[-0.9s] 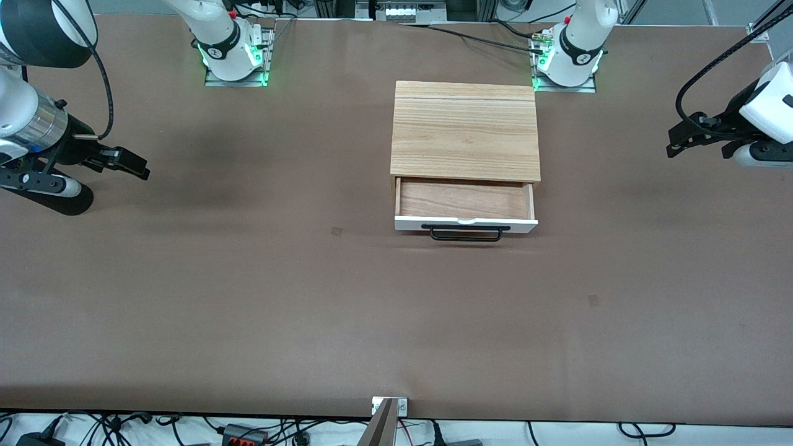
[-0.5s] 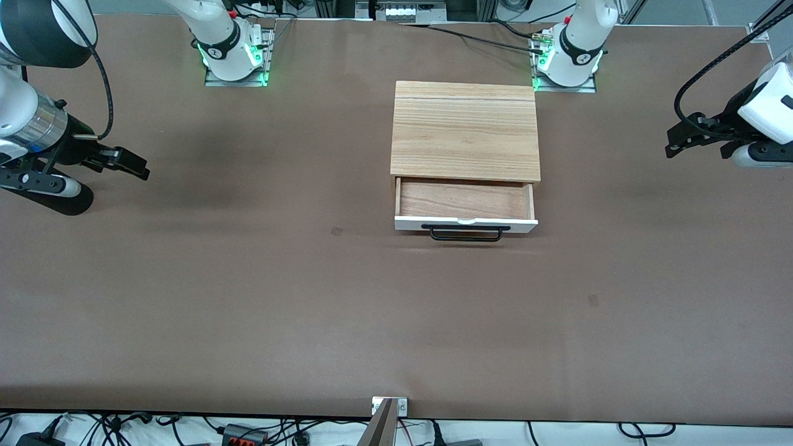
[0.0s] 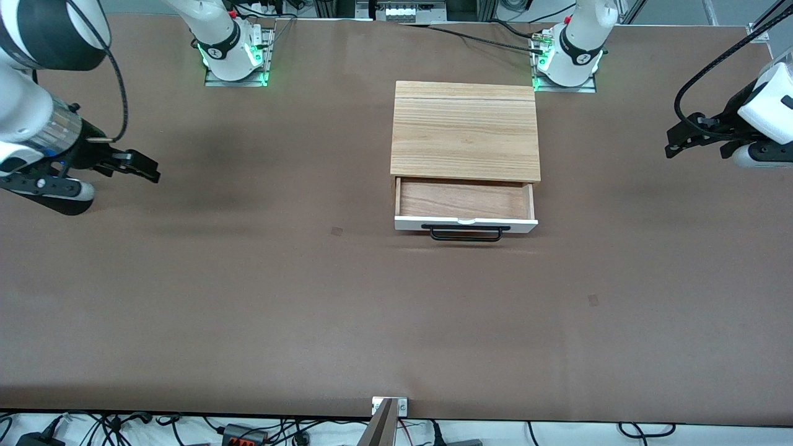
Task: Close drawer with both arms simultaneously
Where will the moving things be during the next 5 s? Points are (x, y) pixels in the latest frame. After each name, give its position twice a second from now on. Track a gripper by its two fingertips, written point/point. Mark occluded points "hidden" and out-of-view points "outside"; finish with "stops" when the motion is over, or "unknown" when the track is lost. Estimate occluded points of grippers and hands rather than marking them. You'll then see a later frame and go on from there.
white-fronted wooden drawer: (465, 186) (465, 186) (465, 186) (465, 186) (465, 186) (465, 186) (465, 186) (464, 177) (464, 159) (464, 150) (463, 149)
robot's left gripper: (667, 154)/(718, 155) (639, 178)/(684, 181) (580, 242)/(618, 245) (518, 270)/(549, 273) (493, 260)/(522, 261) (488, 240)/(517, 242) (488, 237)/(517, 238) (485, 227)/(513, 229) (483, 208)/(511, 209) (483, 192)/(512, 193) (486, 192)/(514, 193)
robot's right gripper: (116, 174)/(157, 179) (129, 187)/(171, 191) (220, 217)/(252, 219) (303, 232)/(334, 234) (344, 237)/(375, 240) (363, 247)/(394, 250) (378, 231)/(409, 235) (377, 212)/(407, 215) (381, 194)/(412, 197) (382, 184)/(414, 185) (378, 191)/(409, 193)

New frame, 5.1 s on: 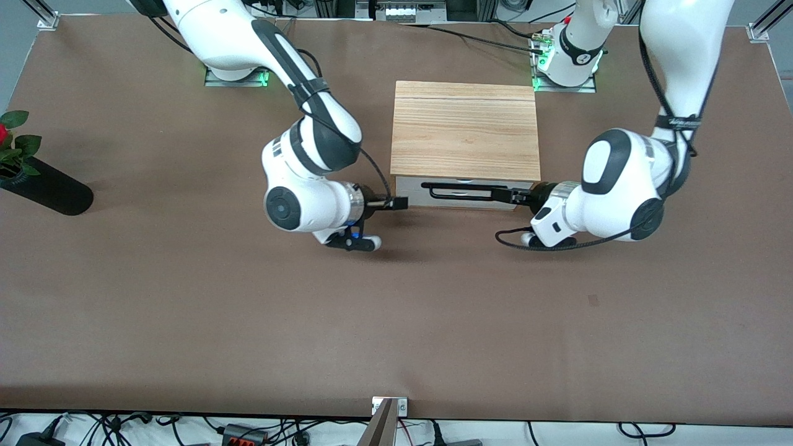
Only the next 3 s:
robot's left gripper: (491, 192)/(521, 194) (556, 192)/(597, 200) (611, 183)/(661, 186) (645, 172)/(697, 173) (646, 173)/(693, 172) (644, 170)/(691, 169) (643, 165)/(690, 165)
robot's right gripper: (372, 199)/(404, 201) (308, 233)/(342, 240) (192, 241)/(224, 259) (113, 220)/(146, 243) (79, 178)/(123, 191) (83, 157)/(128, 162) (90, 154)/(135, 158)

